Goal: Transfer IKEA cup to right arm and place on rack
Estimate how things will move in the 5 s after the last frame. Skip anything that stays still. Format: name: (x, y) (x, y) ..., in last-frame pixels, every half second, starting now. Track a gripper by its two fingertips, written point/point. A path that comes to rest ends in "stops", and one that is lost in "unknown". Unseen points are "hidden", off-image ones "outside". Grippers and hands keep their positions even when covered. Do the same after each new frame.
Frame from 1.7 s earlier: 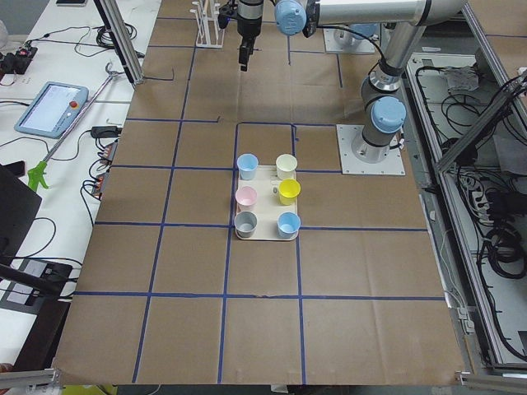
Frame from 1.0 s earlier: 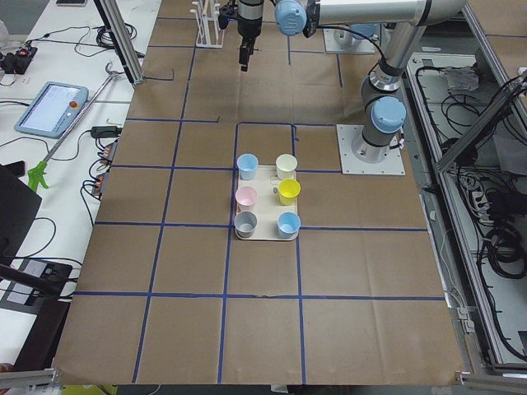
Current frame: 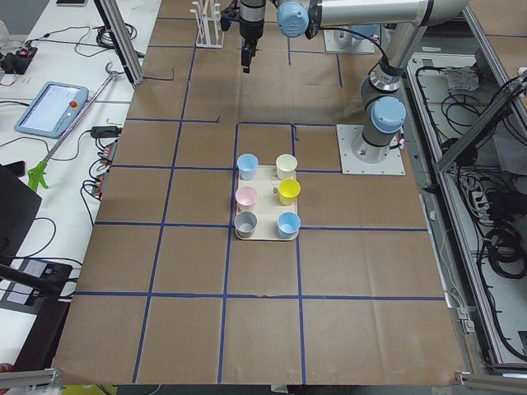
light blue cup: (247, 166) (247, 166) (247, 166) (247, 166) (247, 166) (247, 166) (247, 166) (247, 166) (246, 160) (245, 150) (231, 126)
robot's left gripper: (247, 74)/(252, 58) (253, 89)/(257, 73) (262, 117)/(265, 99) (259, 134)/(261, 116) (254, 143)/(256, 124) (251, 159)/(253, 141) (252, 166)/(253, 148) (252, 165)/(253, 151) (250, 157)/(250, 157) (249, 145)/(249, 145) (240, 122)/(240, 122)
robot's right gripper: outside outside outside outside outside outside outside outside outside/(236, 5) outside/(237, 8) outside/(238, 10)

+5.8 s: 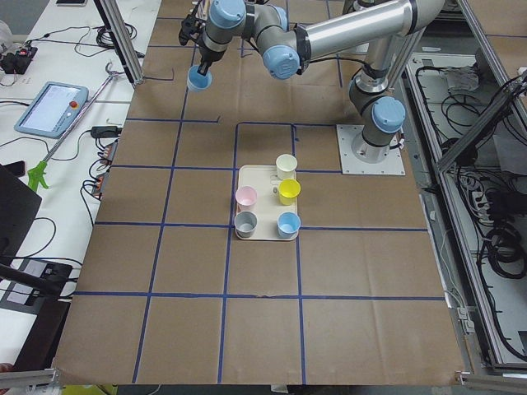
light blue cup: (198, 79) (201, 58) (204, 36) (209, 27) (214, 23) stops
robot's left gripper: (205, 74)/(205, 74) (201, 40)/(201, 40) (213, 32)/(214, 32) (224, 25)/(225, 24) (227, 21)/(228, 21) stops
robot's right gripper: outside/(241, 12) outside/(241, 14) outside/(241, 17) (230, 5)/(241, 23) (229, 3)/(239, 22) (223, 4)/(234, 23) (214, 7)/(225, 26) (210, 10)/(222, 29) (210, 13)/(222, 31) (210, 14)/(221, 32) (211, 18)/(220, 31)

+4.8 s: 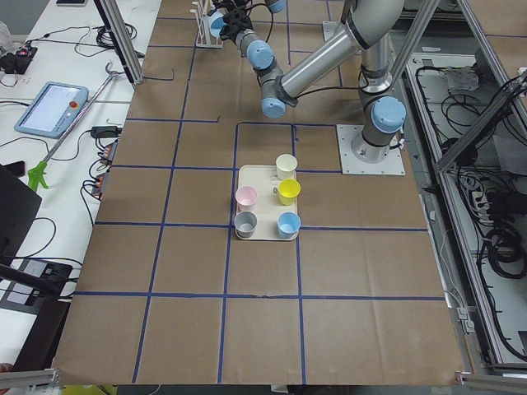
light blue cup: (217, 21) (217, 21) (217, 21) (213, 16) (208, 9) (203, 1) (198, 1) (194, 0) (189, 0) (191, 7) (193, 15)
robot's left gripper: (228, 21)/(228, 21) (224, 23)/(230, 19) (219, 24)/(237, 13) (209, 39)/(227, 24) (197, 62)/(211, 43) (203, 78)/(210, 58) (222, 75)/(224, 57) (240, 65)/(242, 48) (244, 68)/(246, 51) (259, 88)/(260, 70) (279, 122)/(278, 103)
robot's right gripper: (211, 18)/(219, 31) (211, 18)/(220, 31) (211, 18)/(220, 31) (209, 15)/(217, 28) (203, 6)/(209, 17) outside outside outside outside outside (188, 3)/outside

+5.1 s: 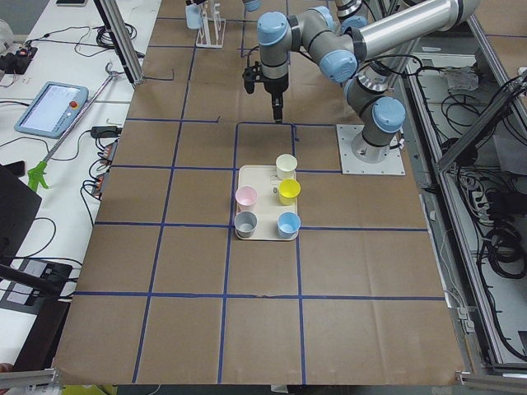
cream cup: (286, 166) (286, 166) (286, 166) (286, 166) (286, 166) (279, 161) (271, 154) (262, 147) (239, 131) (213, 101) (186, 68)
robot's left gripper: (281, 128)/(281, 109) (288, 144)/(286, 124) (287, 154)/(286, 135) (285, 164)/(284, 146) (286, 166)/(286, 148) (287, 163)/(287, 157) (282, 158)/(282, 157) (263, 135)/(263, 135) (239, 117)/(240, 117) (202, 94)/(202, 93) (183, 57)/(184, 57)
robot's right gripper: (188, 4)/outside (188, 2)/outside outside outside outside outside/(219, 7) outside/(220, 6) outside/(220, 7) outside/(221, 11) outside/(224, 16) outside/(222, 11)

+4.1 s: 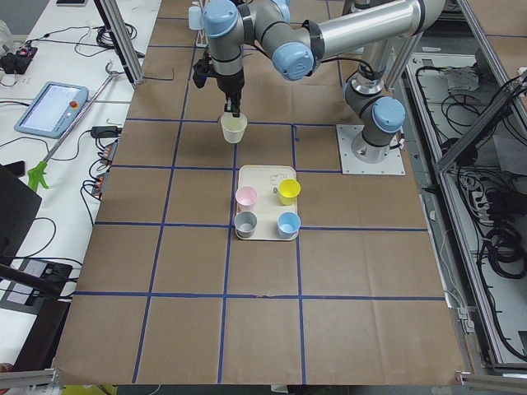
cream cup: (234, 128) (208, 94) (181, 61) (182, 45) (193, 35) (202, 26) (203, 25) stops
robot's left gripper: (234, 115)/(234, 114) (195, 87)/(196, 86) (183, 53)/(184, 52) (193, 40)/(193, 39) (203, 30)/(203, 30) (213, 26)/(213, 26) (217, 26)/(217, 26) stops
robot's right gripper: outside/(222, 12) outside/(224, 15) outside/(222, 11) outside/(223, 12) outside/(223, 13) outside/(223, 13) outside/(222, 19) (210, 4)/(219, 24) (205, 11)/(215, 31) (200, 14)/(210, 33) (197, 15)/(207, 35)

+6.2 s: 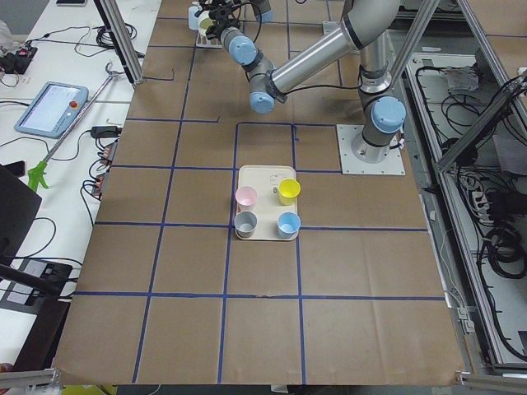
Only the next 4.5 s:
robot's left gripper: (216, 23)/(218, 22) (209, 27)/(225, 19) (203, 31)/(223, 21) (192, 43)/(213, 31) (175, 61)/(191, 45) (177, 82)/(187, 65) (204, 89)/(210, 72) (234, 78)/(237, 61) (240, 70)/(243, 54) (238, 70)/(240, 54)
robot's right gripper: (197, 19)/(204, 32) (197, 19)/(204, 33) (196, 19)/(203, 32) (194, 10)/(200, 23) outside/(193, 4) outside outside outside outside outside

